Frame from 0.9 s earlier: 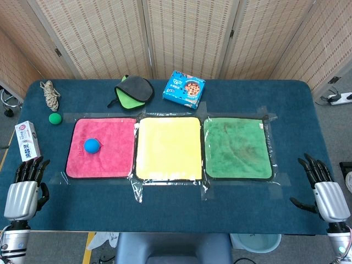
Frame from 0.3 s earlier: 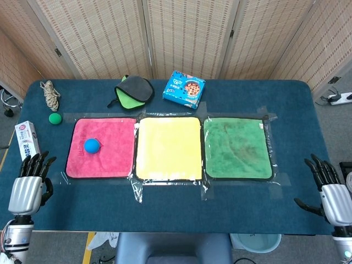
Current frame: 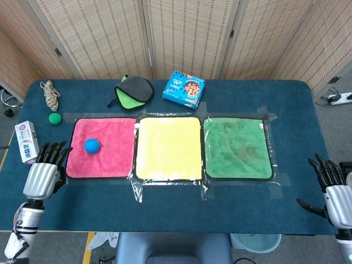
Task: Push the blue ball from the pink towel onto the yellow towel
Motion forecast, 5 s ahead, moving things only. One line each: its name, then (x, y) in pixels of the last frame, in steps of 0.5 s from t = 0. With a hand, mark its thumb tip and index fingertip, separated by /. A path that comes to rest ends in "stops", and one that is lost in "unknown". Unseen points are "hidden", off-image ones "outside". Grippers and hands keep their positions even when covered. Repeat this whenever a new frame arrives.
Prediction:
blue ball: (92, 146) (92, 146) (92, 146) (92, 146) (94, 146) (103, 145) (117, 144) (125, 144) (127, 144) (141, 143) (145, 143)
left robot hand: (55, 191)/(72, 148) (70, 172)/(88, 135) (75, 160)/(90, 126) (73, 156)/(85, 124) (79, 153)/(91, 122) (93, 151)/(106, 120) (106, 150)/(121, 119) (108, 149)/(123, 119) (114, 150)/(129, 120) (132, 151)/(150, 121) (138, 149)/(159, 118)
right robot hand: (297, 199)/(309, 160) (301, 202)/(314, 162) (302, 203)/(315, 163) (301, 203)/(314, 163) (301, 203)/(314, 163) (303, 203)/(316, 163) (303, 203)/(317, 163) (303, 203)/(318, 163) (304, 204)/(319, 164) stops

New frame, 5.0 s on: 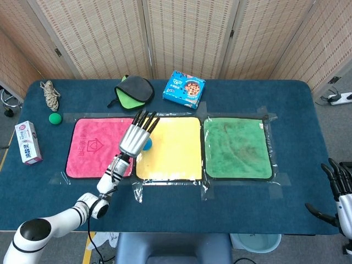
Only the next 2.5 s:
blue ball: (145, 143) (145, 143) (153, 142) (157, 143) stops
left robot hand: (139, 150)/(159, 118) (131, 147)/(145, 118) (144, 150)/(159, 121) (146, 148)/(162, 118) (133, 143)/(143, 114) (111, 139)/(113, 110)

